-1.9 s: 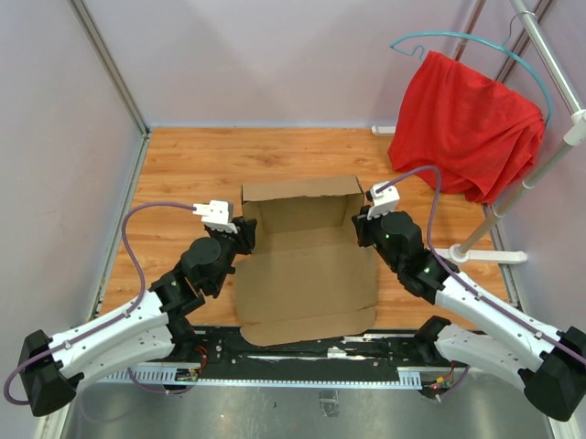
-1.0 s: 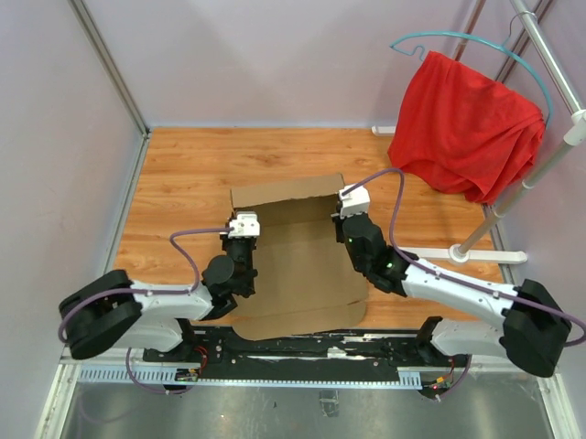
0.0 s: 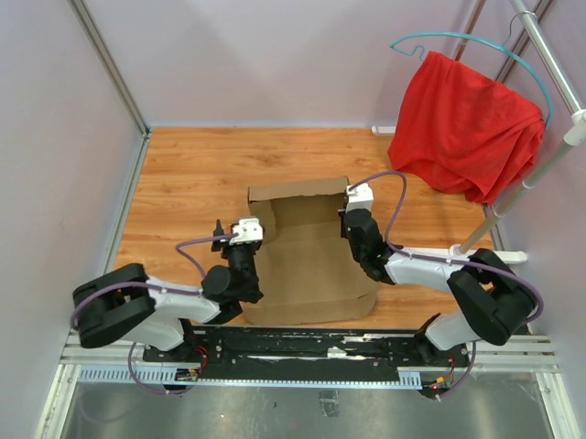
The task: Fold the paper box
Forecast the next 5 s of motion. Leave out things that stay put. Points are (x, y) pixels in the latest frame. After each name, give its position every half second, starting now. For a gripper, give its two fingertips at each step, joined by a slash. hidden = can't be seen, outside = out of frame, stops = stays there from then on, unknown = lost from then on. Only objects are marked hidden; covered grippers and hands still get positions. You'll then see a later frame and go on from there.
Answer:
brown cardboard box: (308, 253) (303, 260) (299, 264) (297, 264) (297, 264) (297, 263) (297, 263) (297, 263) (296, 263) (296, 258) (295, 238)
robot's left gripper: (220, 219)/(244, 217) (205, 199)/(226, 195) (249, 165)/(266, 167) (256, 191)/(269, 195) (254, 195)/(266, 198) (255, 195)/(266, 198) (256, 196)/(267, 199) (256, 196)/(267, 199) stops
robot's right gripper: (348, 212)/(349, 212) (347, 216)/(348, 216) (328, 212)/(328, 212) (325, 212)/(325, 212) (319, 223)/(339, 216) (294, 243)/(313, 229) (247, 260)/(265, 244) (227, 260)/(245, 243) (226, 249)/(241, 235) (232, 241)/(233, 240) (230, 248)/(237, 239)

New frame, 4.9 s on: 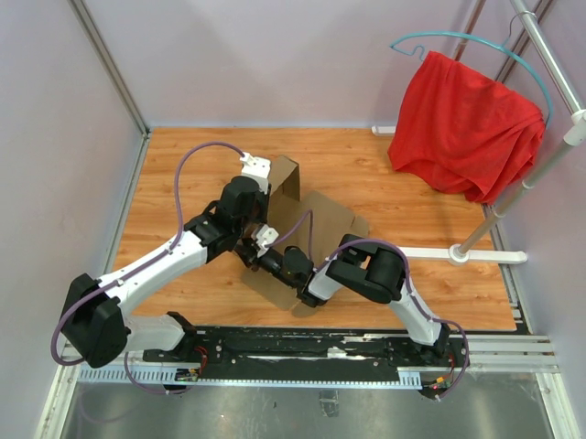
brown cardboard box: (295, 238) (295, 238) (295, 232) (296, 236) (298, 241) (299, 242) (299, 241) (293, 227) (286, 212) (285, 210) (286, 217)
robot's left gripper: (259, 199)/(266, 201) (260, 200)/(267, 202) (234, 187)/(242, 188) (205, 199)/(214, 199) (190, 218)/(199, 217) (189, 221)/(198, 221) stops
robot's right gripper: (230, 245)/(234, 240) (232, 253)/(237, 246) (242, 256)/(243, 255) (270, 272)/(268, 261) (282, 265)/(284, 247) (279, 267)/(280, 267) (314, 306)/(315, 306) (331, 290)/(332, 290) (313, 206)/(325, 206) (270, 247)/(301, 250) (258, 234)/(281, 244)

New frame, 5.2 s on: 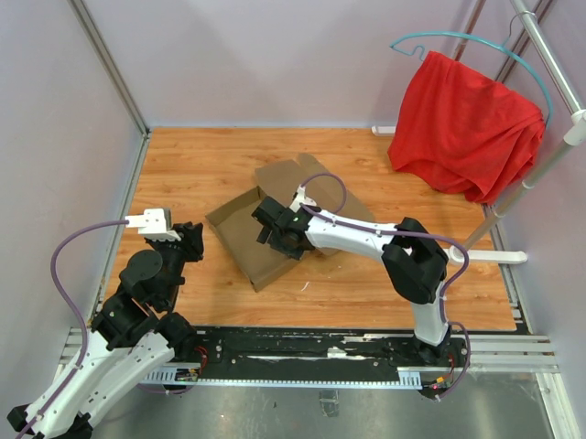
robot's left gripper: (191, 222)/(200, 222) (191, 222)/(200, 222) (191, 222)/(200, 222) (191, 222)/(200, 222) (191, 222)/(200, 222) (191, 222)/(201, 222) (205, 220)/(219, 220) (210, 190)/(228, 181) (221, 197)/(237, 188) (230, 190)/(241, 184) (236, 190)/(245, 185)
robot's right gripper: (266, 242)/(288, 252) (276, 228)/(302, 231) (285, 257)/(309, 263) (288, 264)/(289, 264) (330, 246)/(330, 246) (337, 240)/(358, 235) (342, 219)/(368, 216) (336, 188)/(361, 190) (344, 193)/(362, 199) (335, 187)/(349, 190) (330, 192)/(344, 193)

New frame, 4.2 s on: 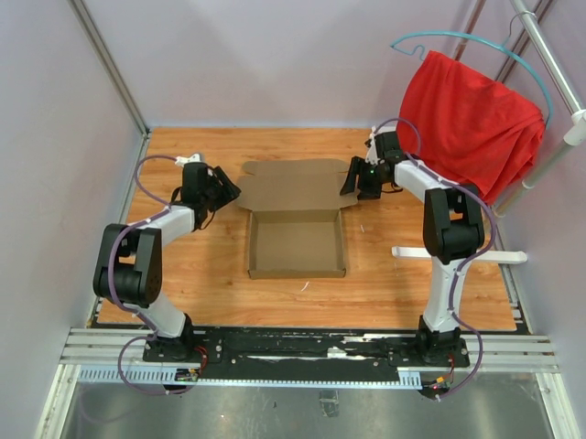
brown cardboard box: (296, 217) (292, 219) (289, 221) (286, 223) (286, 223) (286, 223) (285, 222) stops
robot's left gripper: (225, 197)/(239, 189) (233, 188)/(243, 183) (229, 192)/(240, 186) (220, 198)/(233, 191) (222, 204)/(235, 198) (230, 195)/(242, 189) (243, 192)/(254, 187) (246, 192)/(258, 188) (248, 192)/(259, 188) (250, 194)/(262, 190) (255, 192)/(267, 188)
robot's right gripper: (341, 194)/(356, 198) (329, 191)/(344, 192) (328, 192)/(345, 193) (326, 190)/(348, 191) (325, 192)/(347, 193) (323, 193)/(343, 194) (321, 192)/(341, 193) (315, 181)/(335, 183) (299, 186)/(318, 186) (295, 194)/(313, 194) (295, 196)/(312, 195)

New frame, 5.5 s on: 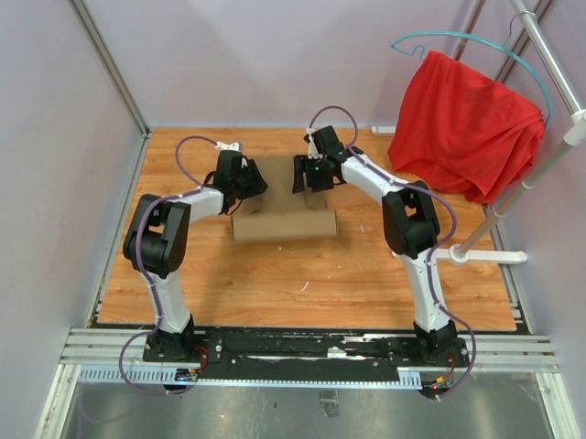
brown cardboard box: (285, 200) (286, 200) (287, 220) (288, 238) (288, 239) (288, 239) (290, 239) (287, 244) (287, 243) (289, 238) (291, 232)
robot's left gripper: (255, 189)/(267, 185) (252, 184)/(263, 180) (251, 190)/(264, 187) (235, 223)/(249, 221) (227, 223)/(242, 221) (229, 239)/(242, 237) (236, 258)/(248, 256) (237, 264)/(249, 262) (238, 250)/(250, 249) (235, 239)/(249, 238) (230, 208)/(247, 205)
robot's right gripper: (294, 193)/(311, 192) (301, 196)/(319, 195) (315, 203)/(335, 200) (326, 243)/(352, 236) (320, 208)/(348, 201) (335, 258)/(359, 252) (330, 261)/(345, 257) (339, 261)/(340, 260) (339, 258)/(340, 258) (330, 244)/(348, 245) (336, 185)/(354, 187)

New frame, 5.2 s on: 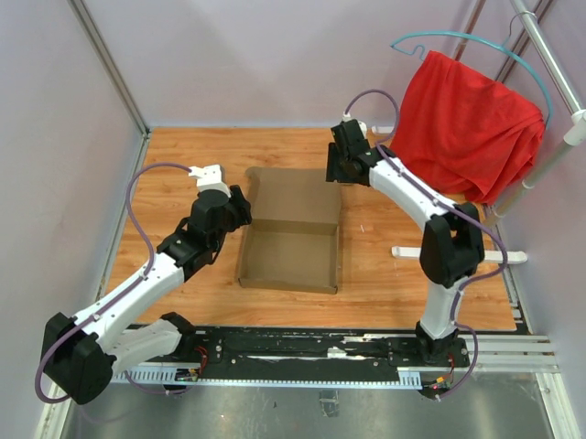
brown cardboard box: (292, 230) (292, 230) (292, 230) (295, 230) (305, 225) (308, 225) (308, 221) (306, 223) (302, 222) (307, 242) (305, 240)
robot's left gripper: (231, 205)/(248, 202) (229, 206)/(246, 203) (229, 206)/(246, 204) (227, 206)/(247, 204) (228, 204)/(249, 201) (232, 199)/(253, 197) (243, 198)/(260, 197) (257, 192)/(257, 192) (245, 193)/(245, 193) (245, 220)/(245, 220) (245, 216)/(245, 216)
robot's right gripper: (331, 178)/(348, 179) (329, 184)/(345, 184) (332, 189)/(340, 189) (337, 186)/(338, 186) (349, 179)/(349, 179) (359, 187)/(359, 187) (360, 182)/(360, 182) (358, 187)/(359, 187) (349, 196)/(363, 195) (375, 216)/(384, 216) (365, 223)/(369, 223)

